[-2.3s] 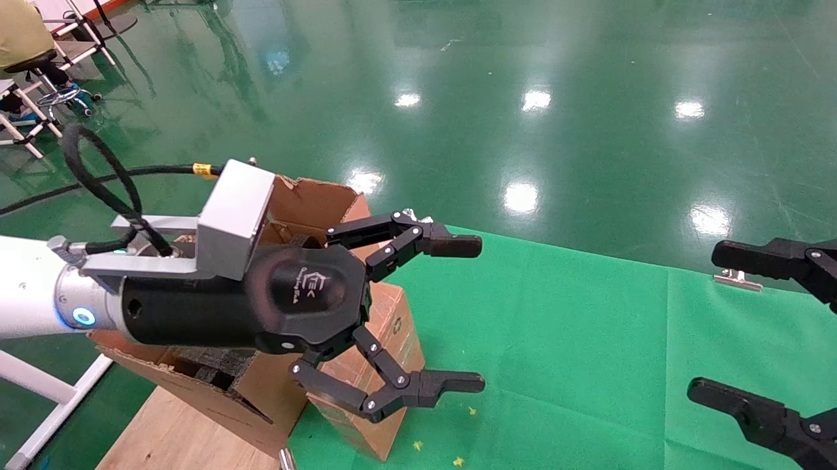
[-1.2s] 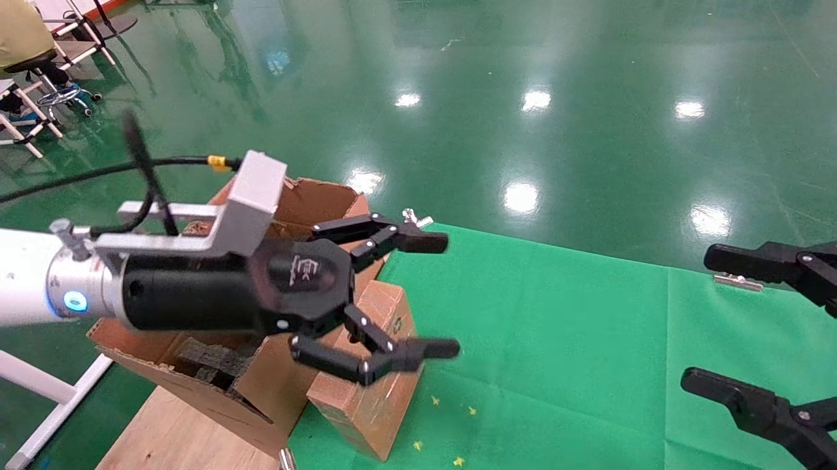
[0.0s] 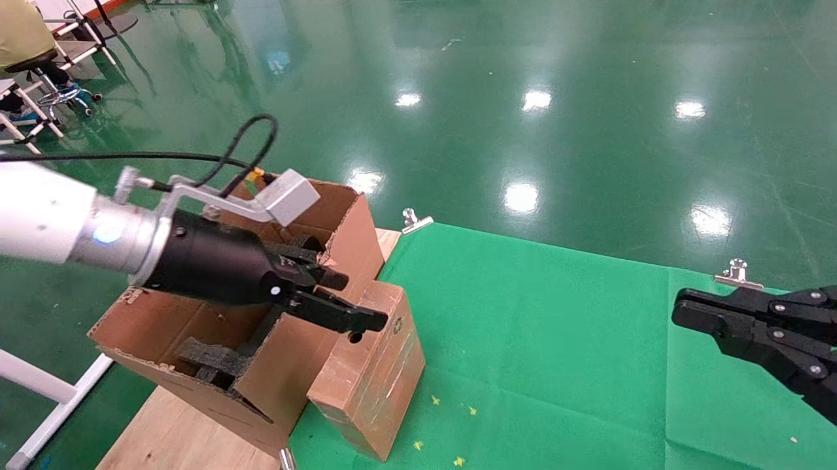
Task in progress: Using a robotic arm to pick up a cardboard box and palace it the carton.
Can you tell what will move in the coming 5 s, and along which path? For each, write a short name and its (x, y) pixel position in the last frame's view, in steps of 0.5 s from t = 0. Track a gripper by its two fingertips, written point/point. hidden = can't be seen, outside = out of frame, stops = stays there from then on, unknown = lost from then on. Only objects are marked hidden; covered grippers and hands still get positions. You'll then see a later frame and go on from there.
small taped cardboard box: (368, 369) (368, 369) (368, 369) (367, 369) (368, 372) (355, 320) (317, 182) (242, 172) (198, 240) (198, 274) (203, 283)
robot's left gripper: (378, 336)/(355, 298) (376, 362)/(347, 327) (370, 382)/(341, 345) (366, 384)/(339, 348) (367, 380)/(347, 353) (368, 360)/(359, 348) (334, 194)/(327, 189) (213, 169)/(206, 166) (180, 231)/(173, 228) (180, 259)/(173, 257) (171, 273)/(164, 270)
robot's right gripper: (797, 359)/(801, 342) (797, 353)/(799, 347) (797, 355)/(799, 345) (798, 371)/(806, 331) (809, 408)/(828, 309) (826, 435)/outside (830, 441)/outside stops

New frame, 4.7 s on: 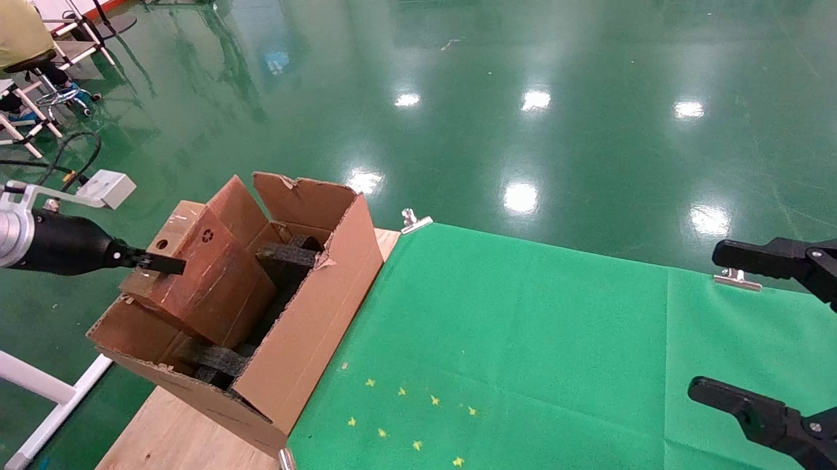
small taped cardboard box: (200, 279) (206, 285) (211, 291) (218, 297) (229, 305) (231, 309) (233, 311) (256, 330) stops
robot's left gripper: (178, 267)/(171, 265) (170, 273)/(163, 271) (186, 283)/(180, 280) (210, 293)/(205, 291) (229, 305)/(225, 303) (234, 312)/(230, 310) (233, 311)/(223, 307) (233, 301)/(210, 292) (246, 255)/(212, 246) (292, 190)/(265, 195) (324, 177)/(306, 189)

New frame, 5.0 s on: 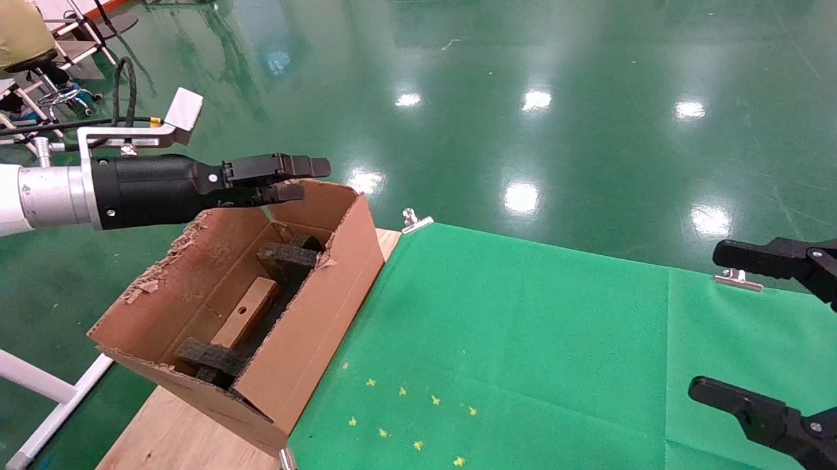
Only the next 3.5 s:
robot's left gripper: (324, 177)/(306, 189) (354, 192)/(337, 188) (392, 225)/(379, 195) (427, 280)/(420, 217) (454, 369)/(458, 262) (461, 405)/(469, 282) (460, 396)/(467, 276) (459, 393)/(466, 275)

